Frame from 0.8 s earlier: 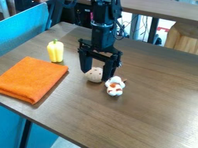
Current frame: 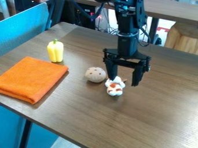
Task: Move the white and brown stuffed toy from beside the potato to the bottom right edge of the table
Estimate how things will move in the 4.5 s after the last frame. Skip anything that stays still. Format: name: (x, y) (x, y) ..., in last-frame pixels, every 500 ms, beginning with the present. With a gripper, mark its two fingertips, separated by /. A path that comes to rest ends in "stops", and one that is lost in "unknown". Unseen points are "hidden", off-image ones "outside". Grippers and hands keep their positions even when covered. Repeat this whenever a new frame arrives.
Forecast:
white and brown stuffed toy: (115, 86) (115, 86) (116, 86) (119, 85) (119, 67) (141, 100) (144, 111) (147, 122) (151, 130) (155, 134)
black robot gripper: (113, 80)/(134, 86) (108, 84)/(128, 92) (106, 88)/(123, 95) (112, 89)/(124, 95) (111, 73)/(125, 78) (131, 103)/(145, 113) (134, 113)/(147, 124) (136, 123)/(149, 136) (133, 115)/(147, 127) (123, 79)/(141, 88)

